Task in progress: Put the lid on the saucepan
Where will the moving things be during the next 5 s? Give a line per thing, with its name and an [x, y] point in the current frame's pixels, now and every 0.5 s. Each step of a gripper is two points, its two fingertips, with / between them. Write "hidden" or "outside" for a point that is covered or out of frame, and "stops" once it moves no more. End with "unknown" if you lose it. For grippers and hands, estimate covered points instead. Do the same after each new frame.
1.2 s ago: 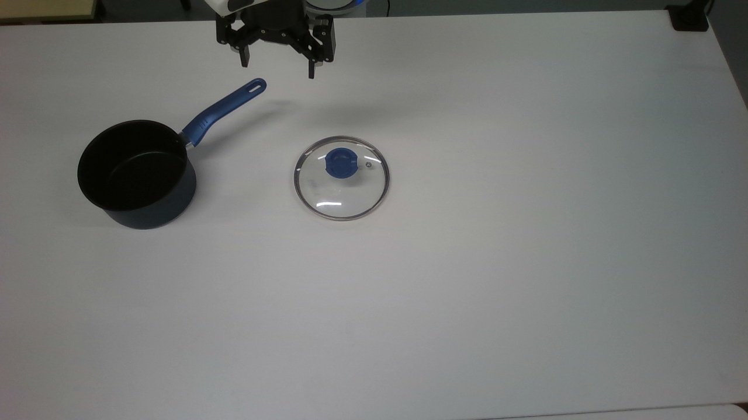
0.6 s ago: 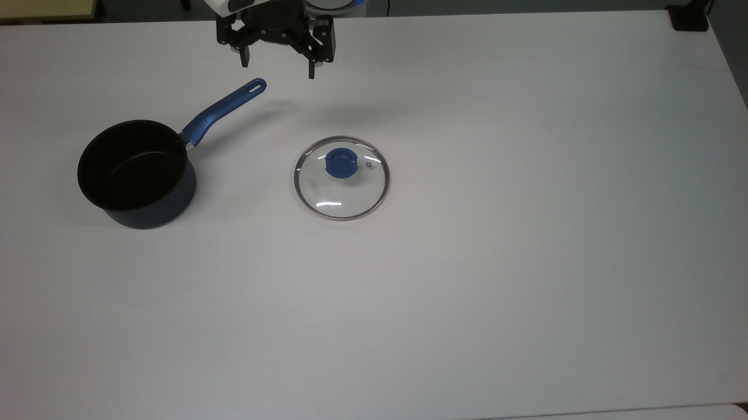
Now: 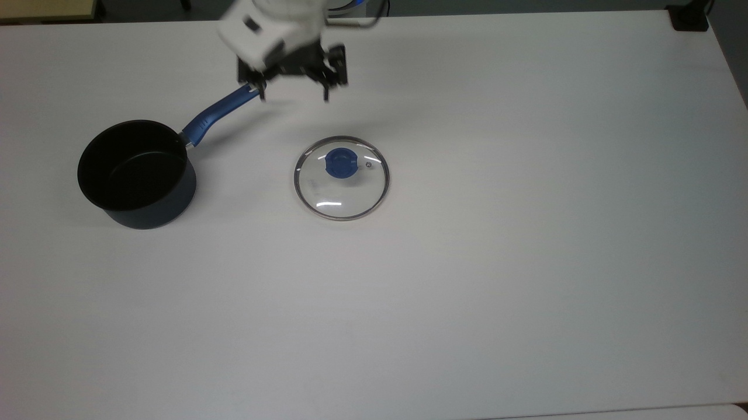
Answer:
glass lid with blue knob: [341, 176] [341, 176] [341, 176] [343, 176] [348, 175] [322, 168] [283, 161] [192, 157] [143, 162] [136, 161] [133, 161]
gripper: [263, 92]/[321, 93] [299, 142]/[352, 139] [315, 160]/[366, 158] [324, 168]/[369, 166] [332, 167]/[365, 166] [325, 153]/[358, 153] [262, 150]/[299, 152] [135, 133]/[172, 137] [122, 149]/[157, 153] [116, 150]/[152, 155] [109, 147]/[147, 153]

